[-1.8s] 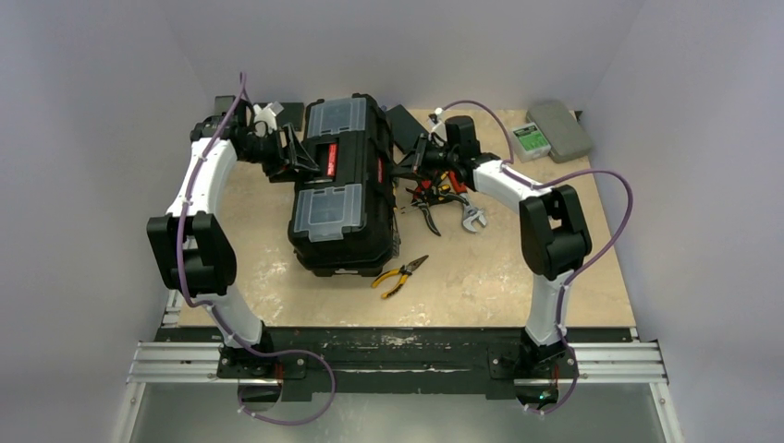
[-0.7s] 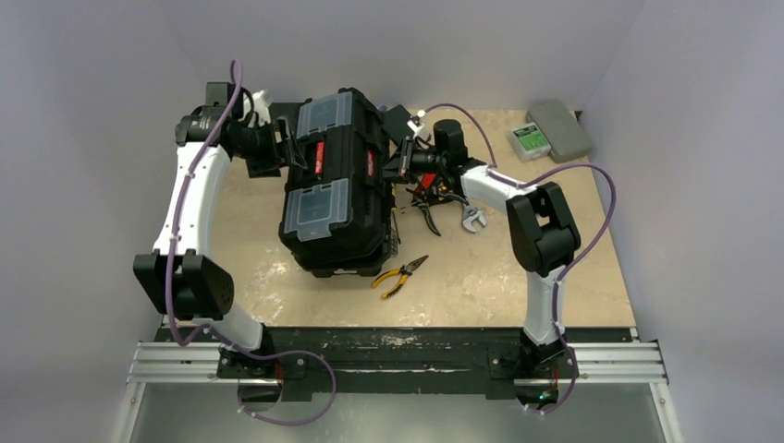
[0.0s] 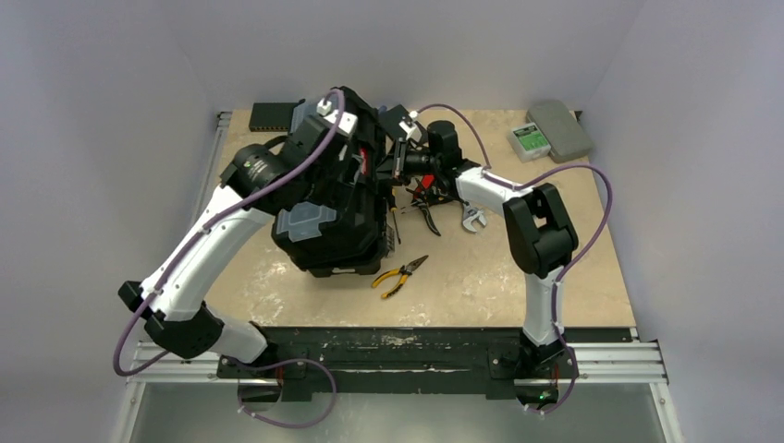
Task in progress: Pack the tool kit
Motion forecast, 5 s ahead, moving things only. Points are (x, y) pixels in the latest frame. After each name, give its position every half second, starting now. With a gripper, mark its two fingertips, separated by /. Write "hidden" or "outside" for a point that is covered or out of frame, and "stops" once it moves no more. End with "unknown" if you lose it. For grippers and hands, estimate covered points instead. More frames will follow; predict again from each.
black cantilever toolbox: (334, 181) (332, 181) (330, 181) (326, 181) (322, 181) (318, 180) (315, 181) (313, 181) (312, 180) (300, 183) (296, 189)
robot's left gripper: (304, 181)/(342, 195) (334, 177)/(368, 197) (338, 181)/(372, 207) (335, 197)/(365, 226) (330, 193)/(358, 217) (313, 190)/(343, 210) (314, 190)/(343, 210) (306, 188)/(336, 208) (251, 179)/(290, 188) (213, 182)/(236, 181) (204, 221)/(207, 220)
robot's right gripper: (364, 179)/(365, 180) (358, 181)/(359, 182) (358, 182)/(358, 183) (356, 182)/(356, 182) (353, 184)/(354, 185) (369, 171)/(379, 175) (375, 191)/(390, 196) (369, 198)/(381, 202) (366, 199)/(375, 201) (368, 200)/(375, 201) (379, 190)/(385, 191)

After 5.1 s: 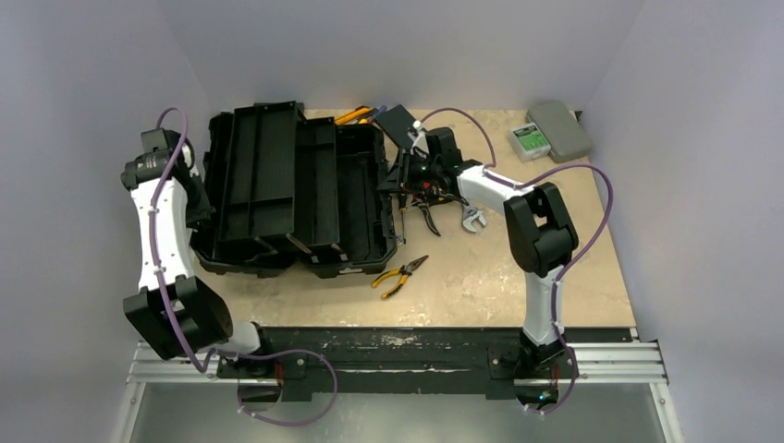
yellow-handled needle-nose pliers: (399, 275) (399, 275) (399, 275) (399, 275) (399, 275) (399, 275) (399, 275) (399, 275) (399, 277) (404, 281) (418, 279)
robot's left gripper: (204, 225)/(207, 224) (221, 206)/(222, 205) (193, 184)/(217, 160) (238, 151)/(276, 141) (293, 176)/(333, 178) (301, 182)/(339, 186) (383, 214)/(413, 232) (401, 254)/(420, 275) (393, 278)/(405, 290) (402, 290)/(405, 292) (412, 288)/(415, 290)
robot's right gripper: (379, 190)/(385, 191) (386, 186)/(391, 188) (386, 186)/(391, 188) (383, 189)/(388, 190) (365, 198)/(388, 203) (414, 178)/(443, 184) (465, 209)/(500, 218) (472, 232)/(507, 240) (475, 234)/(509, 242) (476, 233)/(509, 242) (481, 230)/(514, 241)

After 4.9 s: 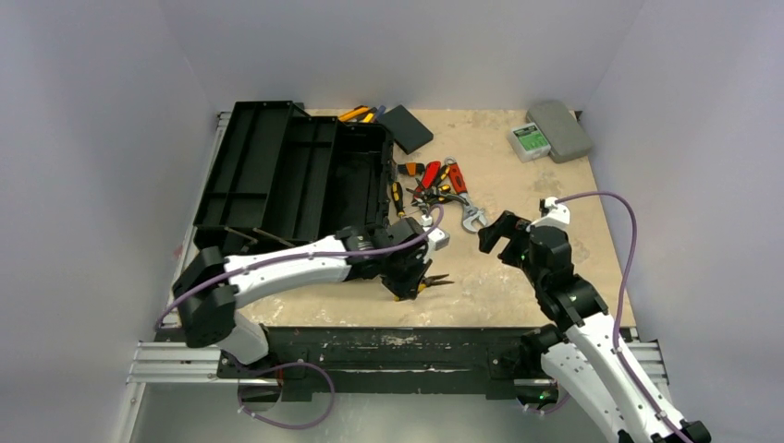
yellow-handled needle-nose pliers: (419, 285) (395, 236) (362, 199) (353, 192) (346, 196) (347, 208) (348, 214) hidden (348, 214) stops
robot's left gripper: (412, 293)/(415, 295) (387, 245)/(390, 246) (351, 208)/(354, 208) (366, 195)/(369, 194) (353, 196)/(356, 194) (346, 189)/(372, 180) (347, 195)/(383, 200) (364, 228)/(396, 246) (374, 236)/(400, 259) stops
robot's right gripper: (481, 230)/(514, 241) (481, 230)/(513, 241) (480, 232)/(512, 243) (479, 234)/(511, 246) (479, 238)/(511, 249) (477, 240)/(509, 251) (468, 230)/(503, 237) (465, 235)/(500, 238) (451, 219)/(483, 218) (431, 194)/(455, 185) (436, 199)/(446, 195)

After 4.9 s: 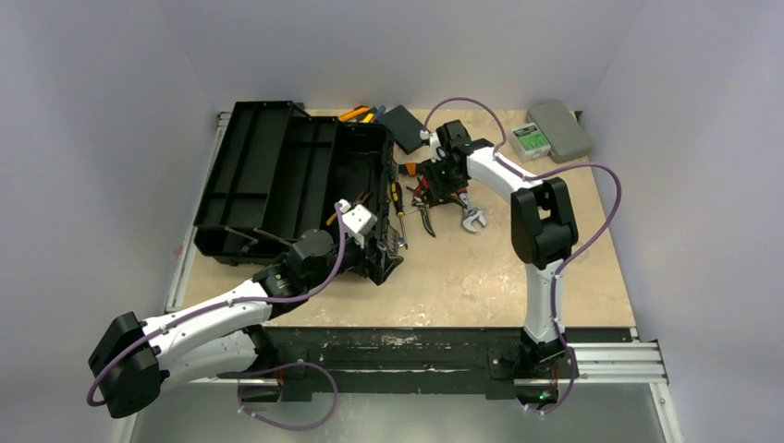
black-handled pliers: (432, 209) (430, 211) (430, 212) (430, 212) (428, 207) (428, 196) (418, 179) (379, 181) (352, 187) (348, 197) (349, 205)
robot's left gripper: (376, 233)/(402, 257) (377, 233)/(403, 258) (378, 235)/(403, 260) (376, 232)/(401, 257) (375, 233)/(401, 258) (375, 233)/(400, 258) (346, 220)/(379, 239) (302, 213)/(343, 212) (295, 224)/(336, 224) (293, 227)/(334, 227) (309, 229)/(348, 235)
robot's right gripper: (434, 199)/(448, 193) (441, 204)/(442, 203) (428, 195)/(449, 190) (442, 218)/(463, 214) (445, 218)/(454, 216) (456, 204)/(461, 203) (454, 195)/(459, 195) (406, 190)/(411, 189) (384, 203)/(389, 201) (362, 205)/(373, 200) (357, 205)/(382, 195)

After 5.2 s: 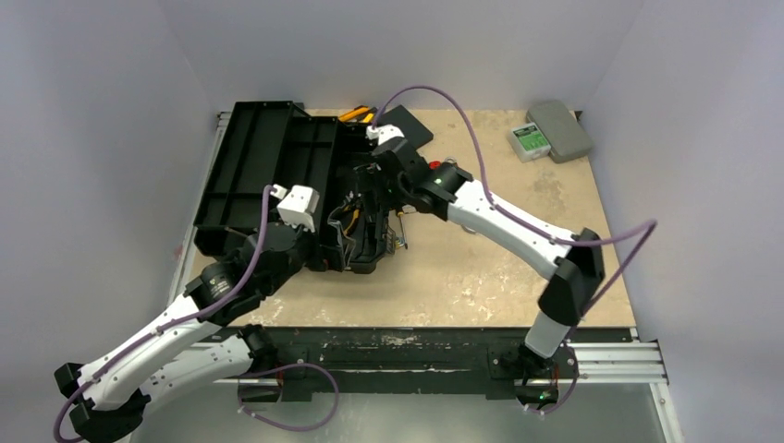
black and yellow screwdriver: hidden hidden (434, 207) (434, 207) (434, 207) (434, 207) (439, 209) (455, 218) (451, 230) (444, 243) (437, 242)
robot's left gripper: (316, 231)/(354, 240) (325, 231)/(362, 244) (336, 237)/(370, 253) (340, 240)/(370, 259) (344, 237)/(373, 256) (344, 237)/(374, 257) (345, 238)/(374, 258) (355, 241)/(383, 263) (388, 229)/(410, 252) (414, 222)/(434, 243) (448, 235)/(452, 239)
robot's right gripper: (368, 200)/(400, 189) (431, 203)/(467, 202) (431, 195)/(459, 202) (449, 187)/(463, 200) (447, 193)/(456, 204) (453, 195)/(460, 206) (456, 199)/(460, 205) (480, 193)/(486, 198) (464, 199)/(471, 201) (449, 212)/(454, 212) (444, 213)/(448, 212)

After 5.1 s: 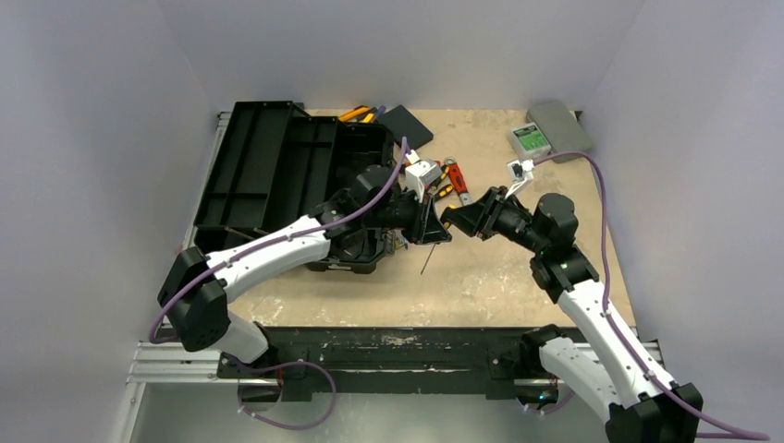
black and yellow screwdriver: (436, 241) hidden hidden hidden hidden hidden hidden (254, 142) stops
robot's left gripper: (448, 234)/(451, 236) (380, 204)/(386, 206) (280, 165)/(287, 166) (259, 128)/(266, 129) (257, 130)/(273, 135) (254, 121)/(293, 124) (301, 169)/(336, 163) (343, 207)/(373, 210) (352, 219)/(380, 231) stops
robot's right gripper: (444, 212)/(450, 211) (454, 210)/(479, 210) (453, 212)/(481, 213) (453, 211)/(482, 211) (453, 213)/(482, 214) (455, 214)/(484, 216) (471, 204)/(503, 217) (486, 193)/(517, 215) (478, 190)/(509, 211) (464, 190)/(490, 208) (449, 188)/(470, 204)

